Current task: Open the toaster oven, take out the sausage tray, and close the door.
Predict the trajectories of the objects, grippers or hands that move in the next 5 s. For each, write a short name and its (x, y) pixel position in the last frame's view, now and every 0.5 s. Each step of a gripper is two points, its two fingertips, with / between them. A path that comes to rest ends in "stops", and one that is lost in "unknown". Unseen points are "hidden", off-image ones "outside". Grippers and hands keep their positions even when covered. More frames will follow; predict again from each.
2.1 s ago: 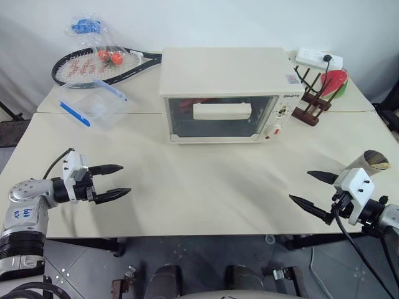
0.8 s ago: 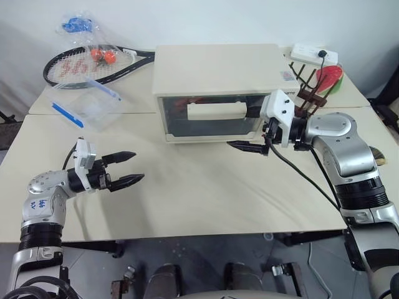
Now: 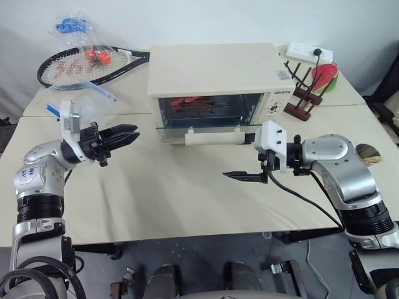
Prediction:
glass toaster oven door with white handle: (211, 133) (213, 136) (218, 144) (219, 153) (220, 164) (215, 165) (210, 165) (209, 165) (207, 166) (209, 165) (211, 165)
metal baking tray: (204, 102) (207, 102) (211, 102) (214, 102) (216, 102) (208, 102) (201, 102) (201, 104) (200, 114) (204, 126) (207, 139)
split red sausage: (181, 99) (183, 99) (186, 98) (189, 98) (191, 98) (184, 98) (177, 98) (177, 99) (179, 108) (182, 120) (182, 133)
smooth red sausage: (195, 97) (197, 97) (200, 97) (203, 97) (206, 97) (198, 97) (191, 96) (191, 97) (194, 106) (198, 116) (199, 129)
left gripper: (138, 127)/(140, 133) (164, 124)/(166, 127) (176, 133)/(179, 136) (180, 146)/(181, 149) (182, 162)/(183, 164) (169, 155)/(170, 158) (153, 147)/(156, 150) (140, 139)/(148, 147) (135, 137)/(147, 147) (144, 144)/(151, 149) (154, 147)/(153, 148)
right gripper: (230, 139)/(223, 173) (234, 144)/(224, 177) (245, 156)/(235, 186) (253, 146)/(242, 176) (257, 133)/(246, 166) (233, 118)/(225, 138) (215, 108)/(211, 117) (214, 110)/(213, 115) (214, 122)/(214, 125) (218, 135)/(219, 138) (221, 146)/(222, 149)

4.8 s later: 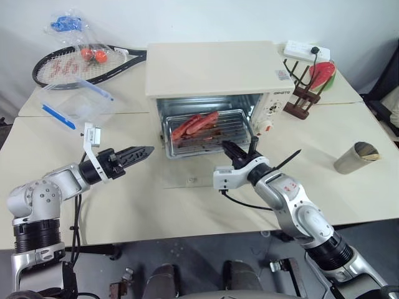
metal baking tray: (208, 133) (206, 147) (202, 152) (197, 156) (196, 162) (196, 161) (189, 174) (184, 175) (183, 174) (173, 176) (152, 186)
split red sausage: (186, 126) (177, 143) (174, 150) (170, 156) (171, 161) (175, 161) (176, 176) (190, 185) (191, 183) (185, 183) (168, 192)
smooth red sausage: (202, 123) (194, 138) (195, 144) (195, 151) (192, 154) (192, 151) (192, 168) (214, 180) (214, 177) (208, 174) (190, 178)
left gripper: (154, 147)/(153, 149) (155, 146)/(153, 148) (159, 147)/(158, 149) (163, 148)/(162, 151) (167, 151)/(166, 154) (169, 150)/(167, 153) (164, 161)/(162, 164) (158, 163)/(156, 167) (157, 165)/(155, 168) (148, 168)/(146, 172) (127, 183)/(126, 186)
right gripper: (223, 141)/(223, 145) (219, 154)/(219, 157) (216, 157)/(217, 161) (214, 161)/(215, 165) (215, 161)/(216, 170) (218, 152)/(220, 172) (223, 175)/(224, 194) (240, 169)/(238, 189) (252, 167)/(249, 191) (279, 165)/(273, 194) (276, 164)/(271, 185)

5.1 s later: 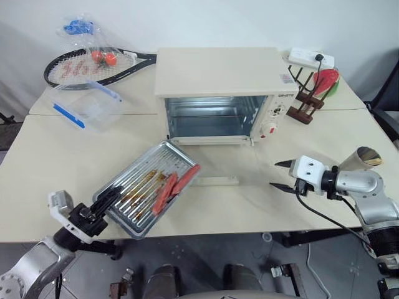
glass toaster oven door with white handle: (215, 165) (210, 166) (209, 166) (210, 146) (211, 117) (215, 118) (220, 117) (232, 119) (231, 119) (215, 118) (206, 116)
metal baking tray: (147, 189) (130, 193) (111, 194) (101, 196) (116, 196) (154, 196) (200, 194) (225, 192) (227, 190) (217, 191) (211, 192)
split red sausage: (165, 194) (153, 194) (137, 193) (128, 193) (140, 195) (172, 198) (209, 203) (232, 203) (233, 202) (223, 201) (218, 202)
smooth red sausage: (186, 179) (170, 175) (152, 173) (141, 173) (155, 176) (191, 185) (230, 203) (248, 211) (248, 210) (239, 207) (234, 206)
left gripper: (122, 186)/(122, 190) (107, 199)/(107, 202) (89, 203)/(90, 207) (79, 208)/(81, 211) (94, 205)/(95, 208) (131, 194)/(130, 198) (177, 180)/(174, 184) (204, 173)/(199, 175) (212, 166)/(200, 170) (199, 169)/(192, 170) (161, 165)/(157, 166)
right gripper: (274, 164)/(269, 183) (257, 175)/(257, 177) (250, 173)/(250, 174) (248, 151)/(248, 153) (251, 129)/(251, 131) (252, 146)/(252, 148) (259, 163)/(259, 165) (270, 162)/(270, 164) (272, 164)/(272, 166) stops

